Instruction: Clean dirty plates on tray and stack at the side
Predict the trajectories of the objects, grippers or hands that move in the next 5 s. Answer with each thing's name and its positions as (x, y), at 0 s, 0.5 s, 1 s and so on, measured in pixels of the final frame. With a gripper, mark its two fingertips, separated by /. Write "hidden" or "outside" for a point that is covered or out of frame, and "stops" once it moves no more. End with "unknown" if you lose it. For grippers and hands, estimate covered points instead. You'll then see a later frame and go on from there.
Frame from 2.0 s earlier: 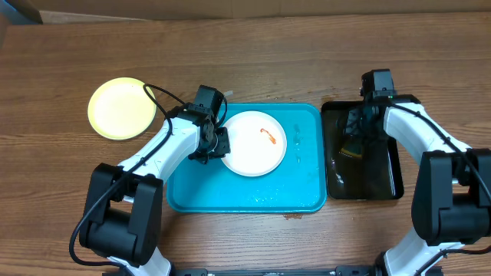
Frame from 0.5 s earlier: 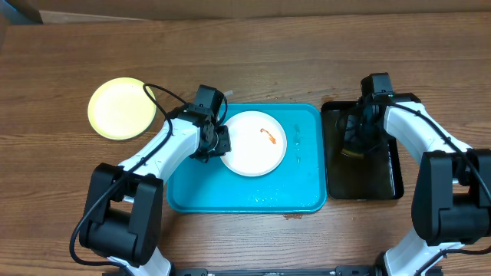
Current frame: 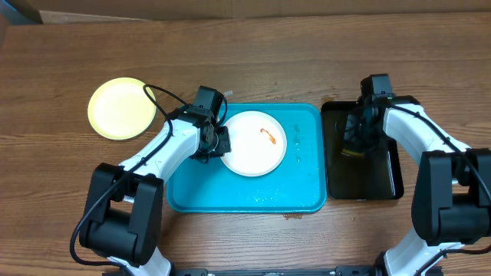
green and yellow sponge: (354, 143) (354, 138) (355, 128) (352, 126) (342, 126) (333, 125) (290, 127) (269, 140) (269, 143) (271, 145) (268, 148)
robot's right gripper: (348, 140)/(360, 143) (359, 129)/(359, 129) (358, 125)/(359, 125) (360, 123)/(360, 123) (359, 125)/(359, 125) (332, 124)/(332, 124) (277, 128)/(277, 128) (276, 134)/(276, 134) (273, 141)/(273, 141) (271, 145)/(271, 145) (269, 148)/(269, 148)

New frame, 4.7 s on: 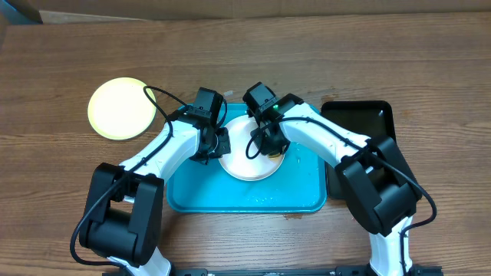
green and yellow sponge: (272, 145) (266, 149) (280, 134) (309, 118) (357, 131) (355, 135) (351, 134) (348, 134) stops
robot's right gripper: (271, 145)/(271, 145) (266, 152)/(266, 152) (248, 143)/(248, 143) (316, 119)/(317, 119) (350, 132)/(359, 134) (344, 124)/(362, 126) (325, 130)/(339, 131) (335, 128)/(357, 130) (333, 124)/(345, 126) (320, 136)/(330, 137) (316, 126)/(333, 130)

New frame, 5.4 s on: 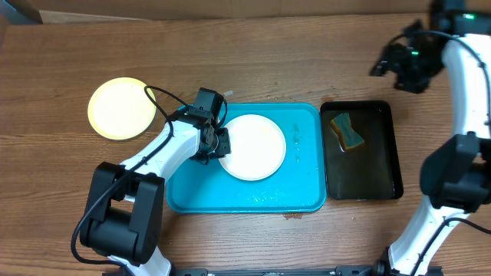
white plate: (252, 147) (252, 129) (263, 110) (321, 108) (366, 114) (356, 118) (269, 92) (153, 84) (115, 99) (122, 108) (122, 108)
robot's left gripper: (215, 152)/(221, 151) (217, 151)/(217, 151) (223, 102)/(223, 102) (292, 99)/(292, 99) (347, 103)/(347, 103) (329, 107)/(329, 107) (245, 81)/(245, 81) (101, 110)/(101, 109) (80, 119)/(80, 119) (86, 120)/(108, 94) (108, 108)/(131, 87)
robot's right gripper: (370, 75)/(392, 87) (400, 73)/(431, 94) stops

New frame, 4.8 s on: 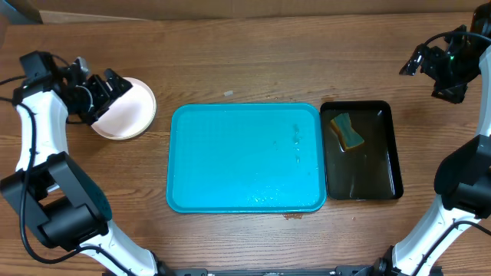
robot's left gripper: (109, 107)/(131, 85) (100, 112)/(126, 91) (99, 112)/(125, 92) (99, 113)/(125, 92) (98, 113)/(125, 92) (98, 113)/(125, 92) (98, 113)/(125, 92) (98, 113)/(125, 92) (98, 113)/(125, 92) (98, 113)/(125, 92) (115, 83)/(151, 70)
robot's right gripper: (401, 73)/(432, 94) (401, 73)/(432, 94) (399, 64)/(432, 84) (409, 84)/(467, 80) (431, 145)/outside (366, 152)/(421, 137) (356, 154)/(401, 144) (355, 157)/(397, 152) stops

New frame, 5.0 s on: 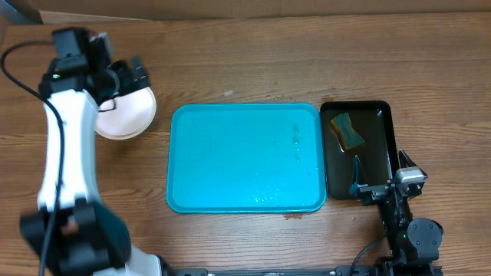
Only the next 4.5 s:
robot's left gripper: (115, 83)/(151, 70) (91, 75)/(140, 66) (120, 151)/(162, 143) (101, 146)/(148, 145) (116, 153)/(157, 150) (130, 165)/(169, 160) stops

